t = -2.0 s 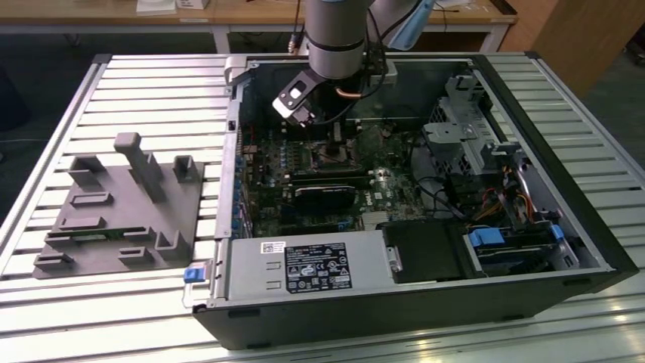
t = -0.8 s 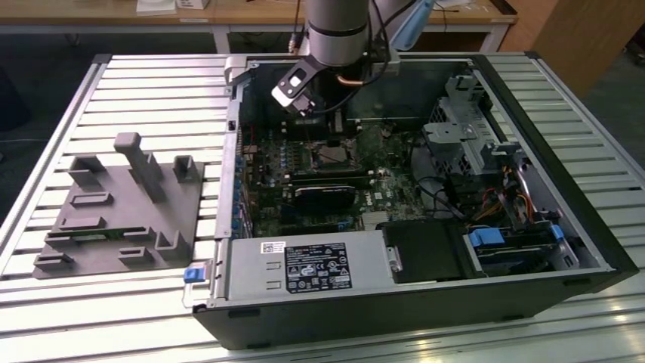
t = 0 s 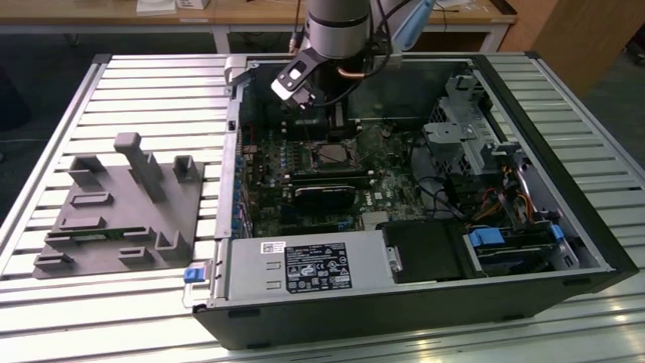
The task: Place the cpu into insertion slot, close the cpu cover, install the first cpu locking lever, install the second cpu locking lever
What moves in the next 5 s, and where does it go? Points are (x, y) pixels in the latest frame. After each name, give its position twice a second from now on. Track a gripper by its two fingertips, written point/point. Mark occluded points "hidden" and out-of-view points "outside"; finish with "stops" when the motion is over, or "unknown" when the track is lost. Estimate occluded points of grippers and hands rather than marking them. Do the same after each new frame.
gripper: (335, 148)/(335, 148) (336, 145)/(336, 145) (336, 145)/(336, 145) (336, 145)/(336, 144) (336, 144)/(336, 144) (336, 143)/(336, 142) (336, 141)/(336, 141) (336, 140)/(336, 140) (336, 140)/(336, 140) (340, 140)/(340, 140) (346, 140)/(346, 139)

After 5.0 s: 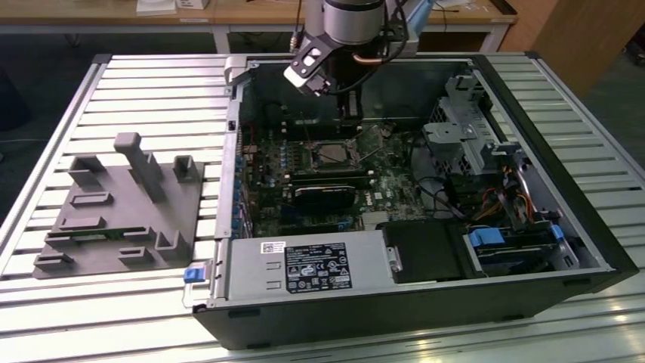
gripper: (346, 140)/(346, 139) (352, 139)/(352, 139) (357, 139)/(357, 139) (366, 138)/(366, 138) (374, 138)/(374, 138) (381, 137)/(381, 137) (388, 137)/(388, 137) (393, 137)/(393, 136) (392, 140)/(392, 140) stops

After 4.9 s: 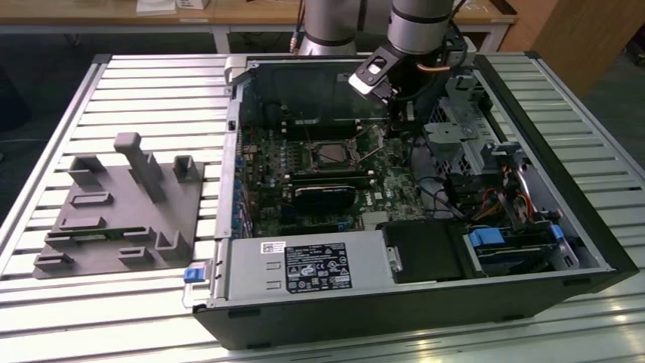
gripper: (392, 142)/(392, 142) (391, 143)/(391, 142) (391, 144)/(391, 144) (391, 144)/(391, 144) (390, 144)/(390, 144) (387, 145)/(387, 144) (384, 145)/(384, 145) (381, 145)/(380, 145) (377, 145)/(377, 145) (373, 146)/(373, 145) (370, 146)/(370, 146)

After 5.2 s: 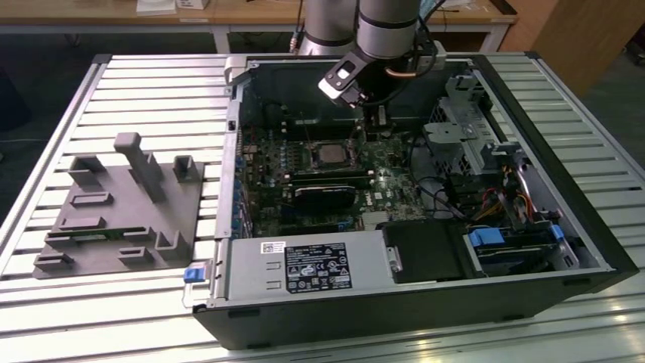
metal cpu socket cover: (356, 137) (348, 143) (340, 149) (334, 153) stops
gripper: (369, 146)/(369, 146) (365, 146)/(365, 146) (361, 146)/(361, 146) (357, 147)/(357, 146) (354, 147)/(354, 147) (350, 147)/(350, 147) (346, 149)/(346, 148) (342, 150)/(342, 150) stops

